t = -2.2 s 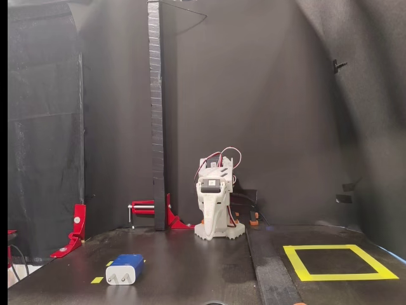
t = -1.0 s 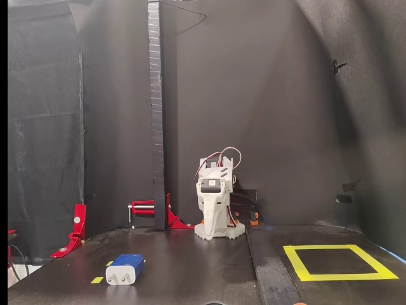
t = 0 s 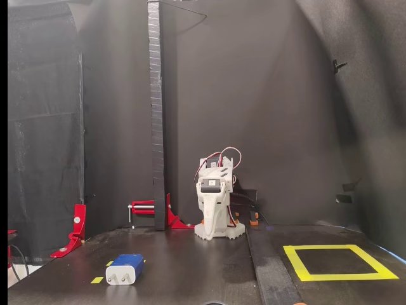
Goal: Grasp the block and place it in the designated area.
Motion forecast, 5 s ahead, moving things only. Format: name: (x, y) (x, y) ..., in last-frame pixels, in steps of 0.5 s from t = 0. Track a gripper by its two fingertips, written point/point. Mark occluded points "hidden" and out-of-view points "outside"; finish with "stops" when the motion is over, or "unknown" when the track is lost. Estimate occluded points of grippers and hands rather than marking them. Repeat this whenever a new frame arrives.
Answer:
gripper: (210, 240)/(210, 240) (210, 240)/(210, 240) (207, 208)/(207, 208) (204, 161)/(204, 161) (198, 157)/(198, 157) (146, 172)/(146, 172) (130, 171)/(130, 171) (124, 172)/(124, 172) (106, 176)/(106, 176) (106, 201)/(106, 201) (116, 217)/(116, 217)

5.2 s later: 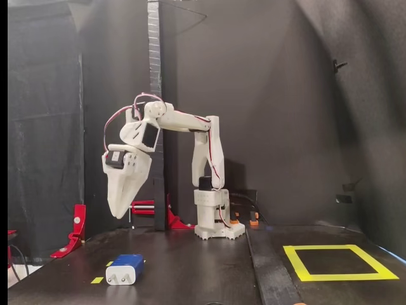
gripper: (115, 218)/(115, 218) (121, 223)/(121, 223) (117, 224)/(117, 224) (129, 224)/(129, 224) (128, 224)/(128, 224) (119, 223)/(158, 227) (115, 228)/(161, 232) (111, 255)/(158, 256) (111, 270)/(157, 270) (108, 279)/(154, 279) (107, 283)/(134, 283)

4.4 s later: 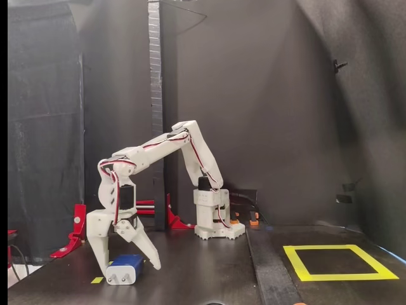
blue and white charger block: (124, 269) (120, 270) (120, 270) (126, 267) (135, 235) (143, 219) (172, 220) (215, 216) (257, 210) (299, 204) (319, 206)
gripper: (109, 279)/(155, 279) (107, 283)/(135, 283) (107, 283)/(134, 283) (117, 275)/(143, 273) (124, 241)/(151, 241) (128, 229)/(154, 229) (154, 233)/(182, 234) (215, 224)/(244, 224) (269, 219)/(297, 218) (297, 212)/(322, 211) (305, 213)/(330, 212)

